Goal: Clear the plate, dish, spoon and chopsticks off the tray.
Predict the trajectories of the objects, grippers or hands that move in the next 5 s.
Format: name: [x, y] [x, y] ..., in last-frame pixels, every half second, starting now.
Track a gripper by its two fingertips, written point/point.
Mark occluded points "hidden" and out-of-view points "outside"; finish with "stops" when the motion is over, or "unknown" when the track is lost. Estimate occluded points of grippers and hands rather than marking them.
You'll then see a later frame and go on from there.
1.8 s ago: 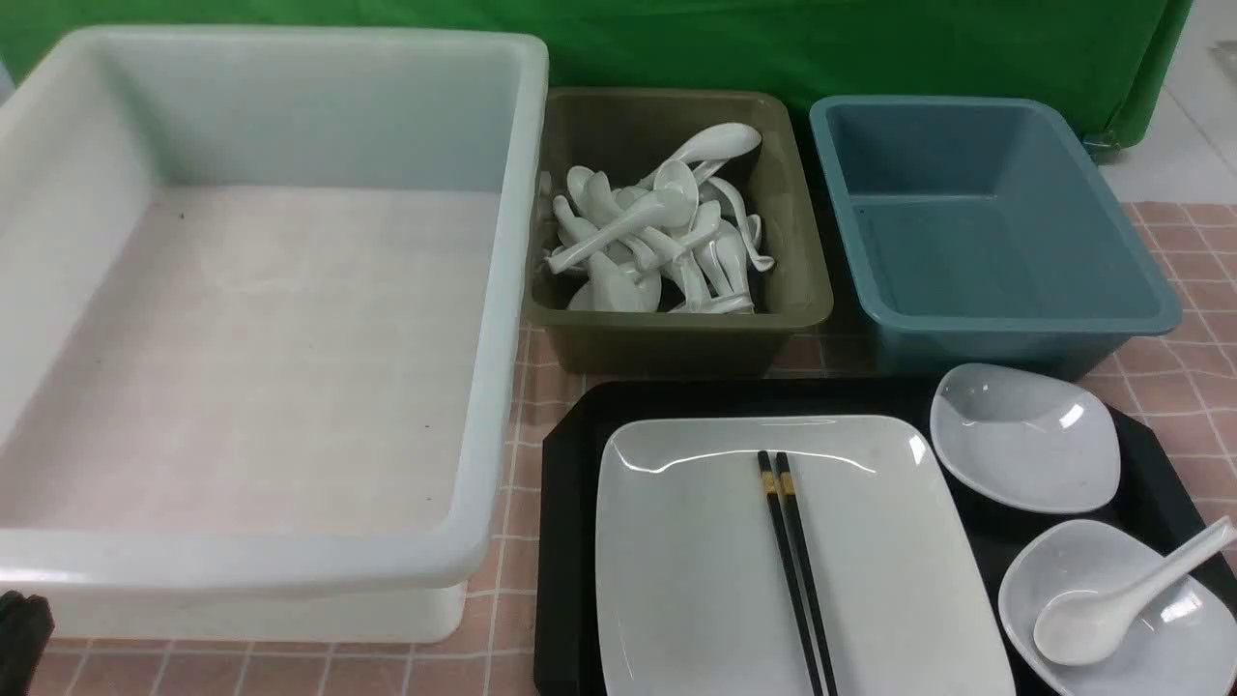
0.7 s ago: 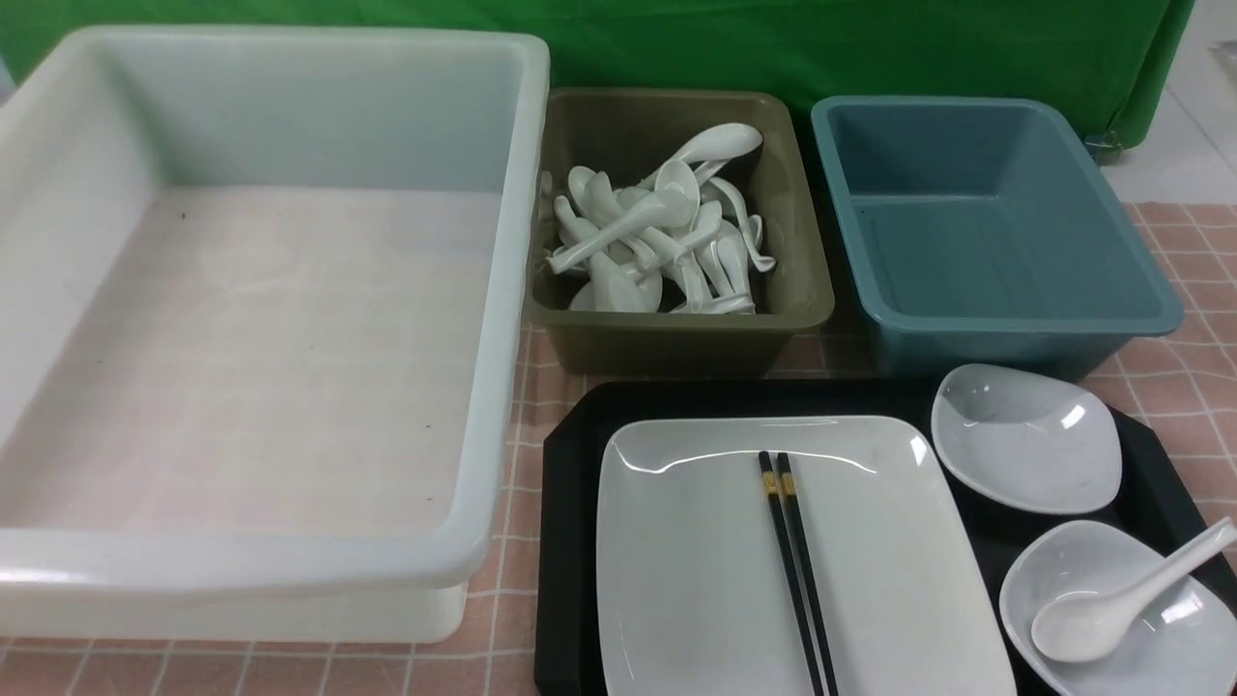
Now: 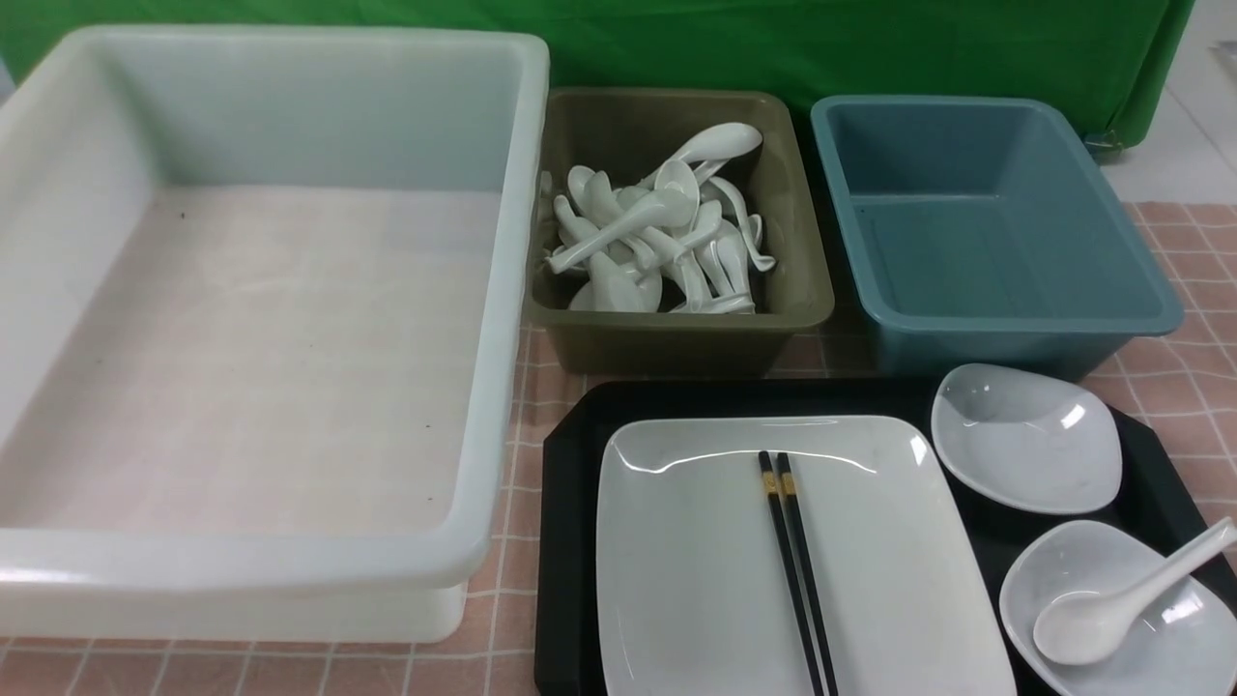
white soup spoon: [1121, 601] [1121, 601] [1121, 601] [1121, 605] [1116, 609] [1134, 621] [1154, 563] [874, 274] [705, 217] hidden hidden
robot's left gripper: outside [325, 330]/[325, 330] [808, 468]/[808, 468] [848, 435]/[850, 437] [865, 450]/[866, 452] [865, 450]/[867, 451] [871, 422]/[872, 423] [577, 135]/[578, 136] [517, 174]/[519, 174] [726, 334]/[726, 334] [779, 435]/[825, 450]
robot's right gripper: outside outside outside [1165, 527]/outside [1145, 522]/[1235, 553] [1167, 525]/[1195, 535] [1185, 451]/[1213, 463] [930, 70]/[951, 83] [709, 78]/[733, 90] [895, 72]/[906, 72] outside

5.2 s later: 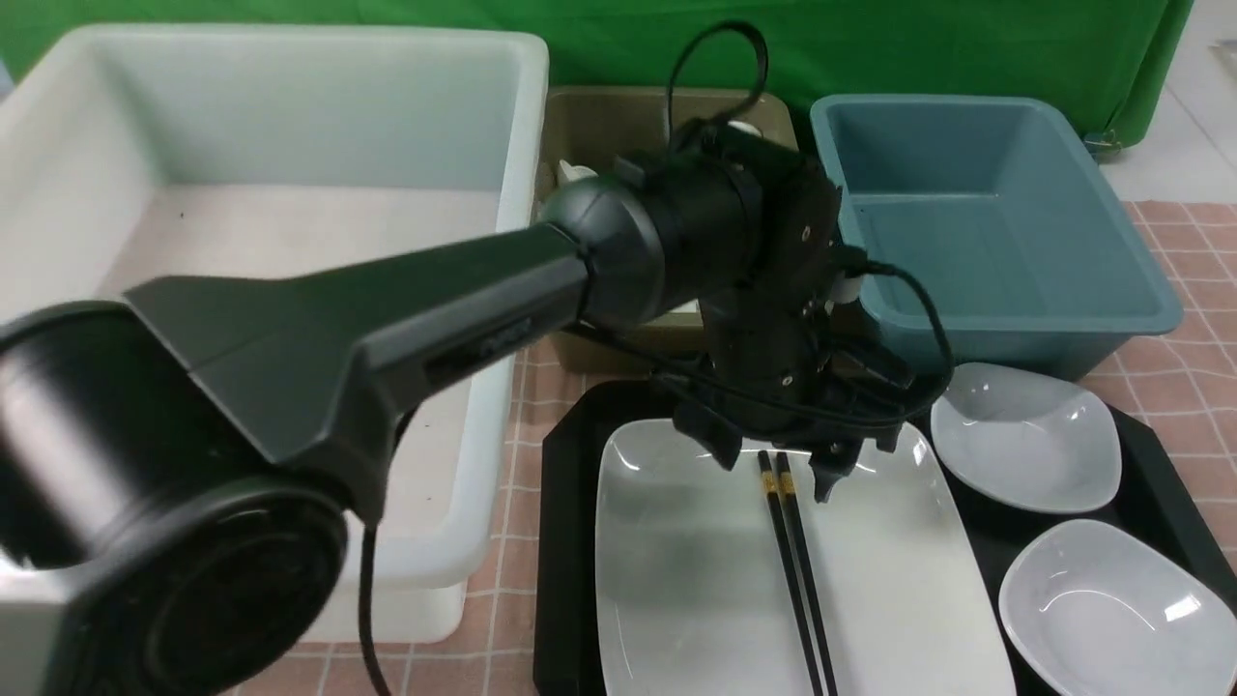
black chopstick with gold band: [792, 580] [791, 580] [715, 582] [895, 362] [938, 219] [930, 198] [924, 246] [930, 261] stops
black chopstick with gold band: [808, 580] [800, 580] [725, 584] [904, 362] [946, 219] [944, 198] [962, 249] [982, 267] stops
small white dish: [1119, 613] [1119, 613] [1119, 613] [1119, 613] [1119, 613] [1119, 613] [1119, 613] [1119, 613] [1119, 613] [1119, 613] [1142, 585]
robot's left gripper: [749, 455]/[828, 476] [748, 492]/[806, 505] [758, 498]/[772, 502] [967, 202]/[983, 204] outside [987, 40]/[1005, 44] [898, 137]/[957, 150] [859, 261]/[860, 262] [861, 409]/[861, 410] [804, 474]/[805, 476] [810, 467]/[811, 468]
robot's right gripper: outside outside outside outside outside outside outside outside outside/[1144, 637] outside/[1103, 653] [1060, 669]/[1083, 645]

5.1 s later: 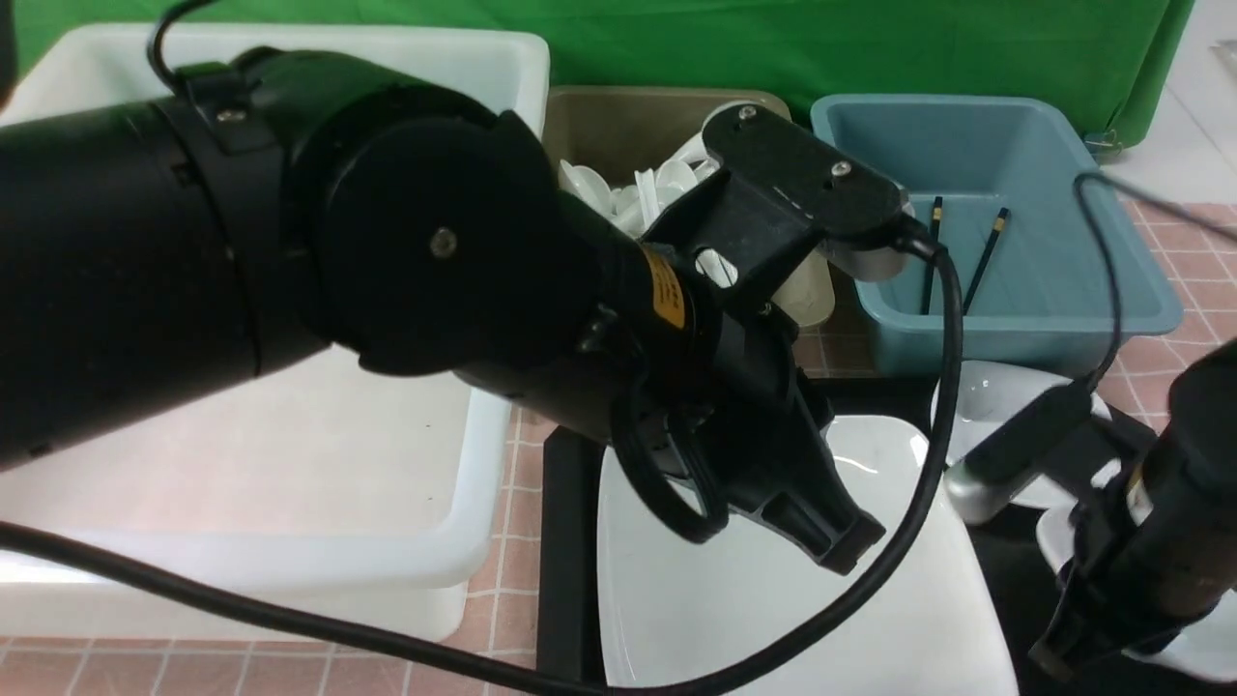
small white dish: [1148, 578] [907, 346] [479, 260] [367, 424] [342, 480] [322, 483] [334, 486] [328, 493] stops
small white dish: [1026, 437] [1026, 437] [1026, 437] [1026, 437] [1026, 437] [1026, 437] [1026, 437] [1026, 437] [1053, 435] [875, 297] [564, 300]
robot's left gripper: [813, 461]/[815, 462] [446, 115]/[448, 116] outside [62, 243]/[64, 243] [159, 228]/[160, 228] [609, 411]/[610, 412] [745, 355]/[746, 356] [740, 363]/[741, 364] [740, 364]/[741, 365] [603, 211]/[605, 211] [28, 253]/[30, 253]
robot's right gripper: [1082, 642]/[1098, 626] [944, 311]/[954, 305] [315, 258]/[326, 249] [327, 454]/[353, 427] [433, 287]/[452, 268] [1000, 394]/[1017, 380] [1004, 503]/[1067, 454] [989, 533]/[1034, 474] [1000, 490]/[1010, 472] [924, 288]/[933, 277] [358, 299]/[368, 287]

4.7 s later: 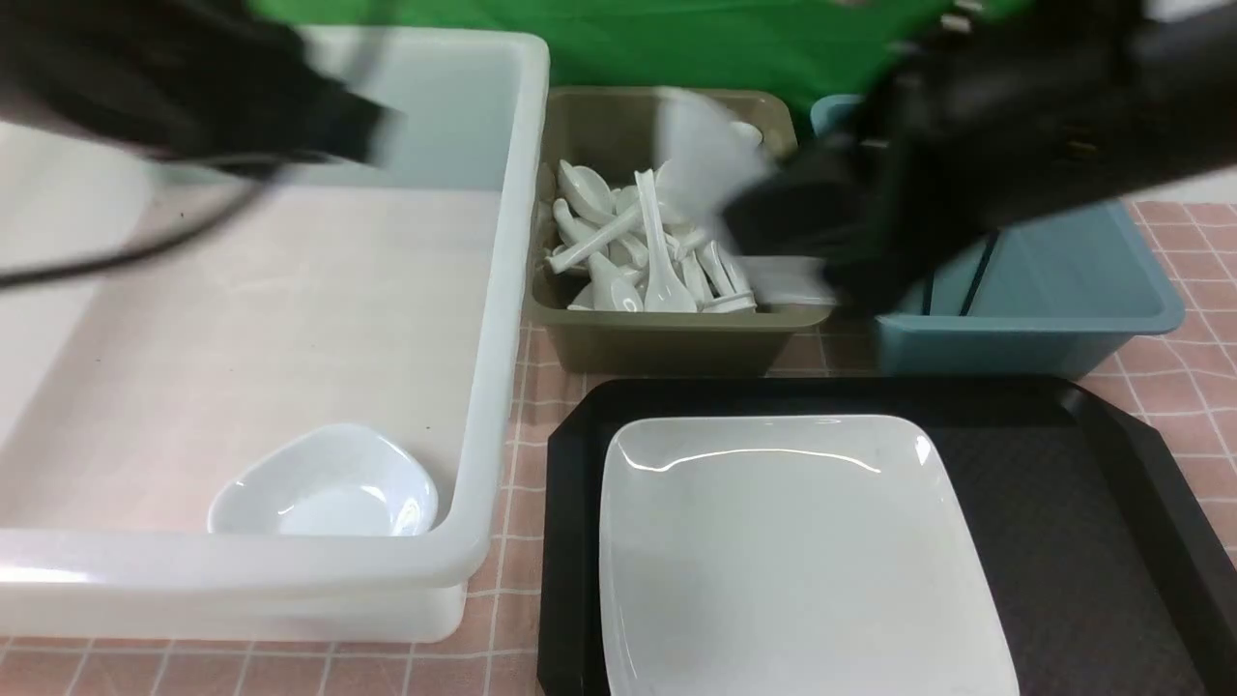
small white dish: [744, 203] [445, 365] [325, 463] [328, 483] stops
large white square plate: [796, 576] [796, 576] [796, 576] [796, 576] [796, 576] [796, 576] [796, 576] [796, 576] [803, 561] [835, 458] [613, 165]
robot's left gripper: [320, 126]/[322, 126] [52, 374]/[55, 374] [61, 394]/[63, 394] [230, 317]/[231, 317] [605, 411]/[605, 411] [511, 342]/[512, 342] [565, 335]/[566, 335] [652, 397]/[653, 397] [621, 402]/[622, 403] [397, 248]/[398, 248] [124, 178]/[126, 178]
robot's right gripper: [724, 223]/[733, 212] [265, 378]/[275, 367] [269, 482]/[301, 446] [553, 244]/[564, 231] [1112, 297]/[1118, 295] [960, 455]/[1014, 458] [904, 403]/[967, 414] [869, 452]/[923, 454] [887, 451]/[915, 449] [969, 287]/[980, 285] outside

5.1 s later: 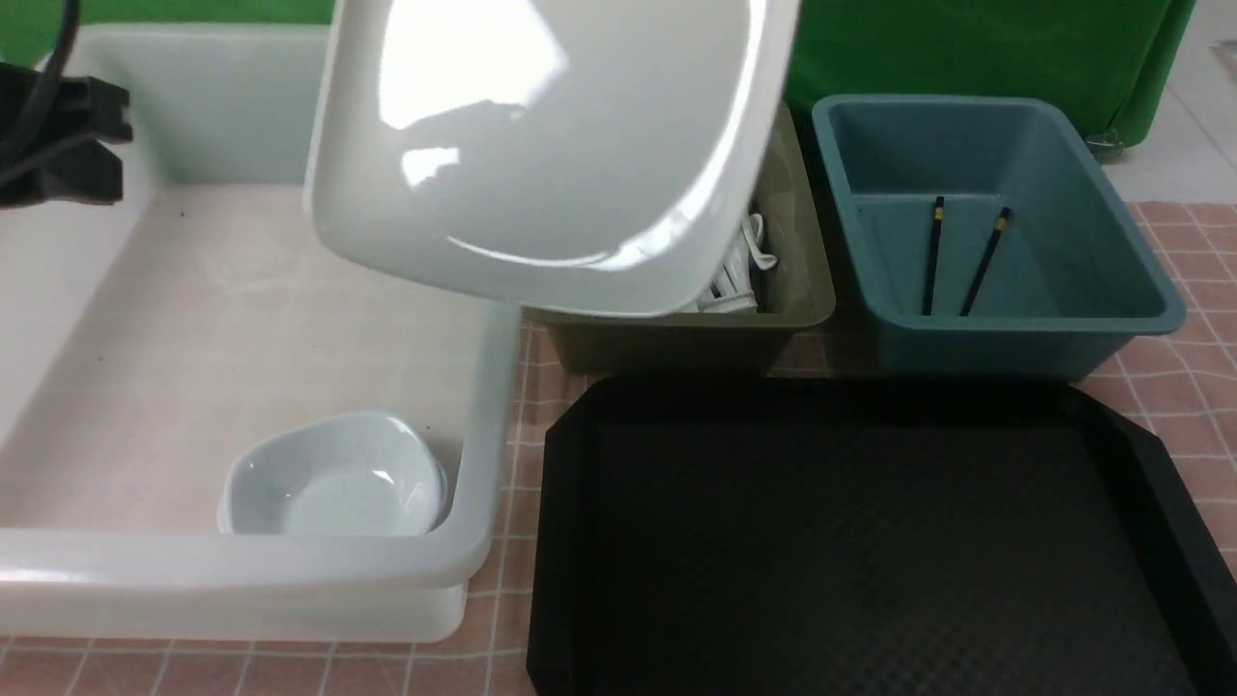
large white square plate: [555, 101] [286, 147] [325, 200] [331, 258] [305, 298] stops
robot's left gripper: [105, 171]/[107, 171] outside outside outside [20, 188]/[22, 188] [376, 271]/[378, 271] [259, 325]/[260, 325] [88, 450]/[89, 451] [69, 470]/[71, 471] [19, 454]/[21, 455] [9, 587]/[12, 588]
robot's right gripper: outside outside [435, 62]/[446, 58] [421, 67]/[466, 51] [493, 39]/[497, 37] outside outside outside stops

